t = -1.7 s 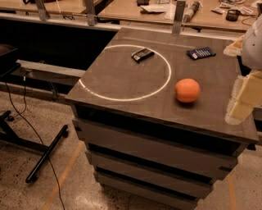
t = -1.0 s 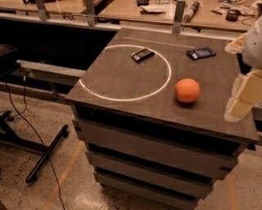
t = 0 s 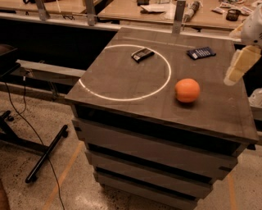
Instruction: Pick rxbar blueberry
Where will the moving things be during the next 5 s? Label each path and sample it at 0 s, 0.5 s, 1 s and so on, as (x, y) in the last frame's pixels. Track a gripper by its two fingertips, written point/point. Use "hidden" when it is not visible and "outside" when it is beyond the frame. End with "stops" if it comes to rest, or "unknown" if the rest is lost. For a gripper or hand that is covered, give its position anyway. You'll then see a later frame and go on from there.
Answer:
dark blue blueberry RXBAR: (201, 53) (201, 53) (201, 53) (201, 53) (201, 53) (201, 53) (201, 53) (201, 53) (200, 53) (198, 52) (196, 52)
robot gripper: (228, 82)/(231, 35) (222, 81)/(228, 41) (217, 76)/(229, 38) (214, 67)/(235, 32) (210, 54)/(237, 30) (203, 48)/(228, 28) (197, 49)/(220, 32) (192, 55)/(212, 39) (190, 57)/(209, 43) (189, 58)/(207, 44) (190, 57)/(207, 45)

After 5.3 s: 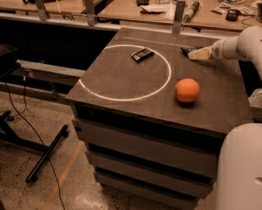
dark blue blueberry RXBAR: (195, 52) (192, 52) (187, 51) stops
robot gripper: (190, 56)/(207, 46) (191, 55)/(206, 46) (192, 54)/(203, 47) (201, 50)/(202, 48) (202, 46)/(202, 43) (199, 41)/(205, 32) (191, 46)/(210, 24) (188, 50)/(217, 20) (181, 48)/(209, 26) (177, 48)/(201, 32) (175, 50)/(196, 35)

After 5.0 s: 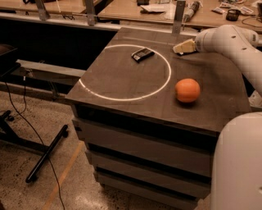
robot gripper: (175, 50)/(196, 35) (176, 51)/(198, 36) (178, 52)/(199, 37) (179, 53)/(201, 37) (179, 53)/(201, 38) (179, 54)/(201, 38) (182, 55)/(204, 39) (181, 58)/(203, 41) (179, 58)/(201, 42) (177, 57)/(199, 41) (175, 55)/(196, 41)

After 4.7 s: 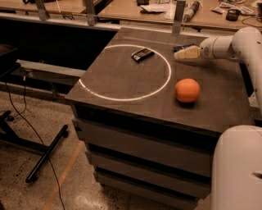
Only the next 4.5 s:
dark blue blueberry RXBAR: (187, 50) (187, 50) (187, 49) (187, 49) (188, 49) (192, 48) (196, 45) (196, 42) (194, 42) (194, 43)
robot gripper: (176, 56)/(198, 41) (175, 55)/(196, 41) (176, 53)/(193, 43) (179, 52)/(189, 45) (181, 50)/(185, 46) (188, 47)/(190, 44) (193, 40)/(194, 37) (196, 33)/(196, 30) (197, 28)/(199, 25) (197, 28)/(199, 24)

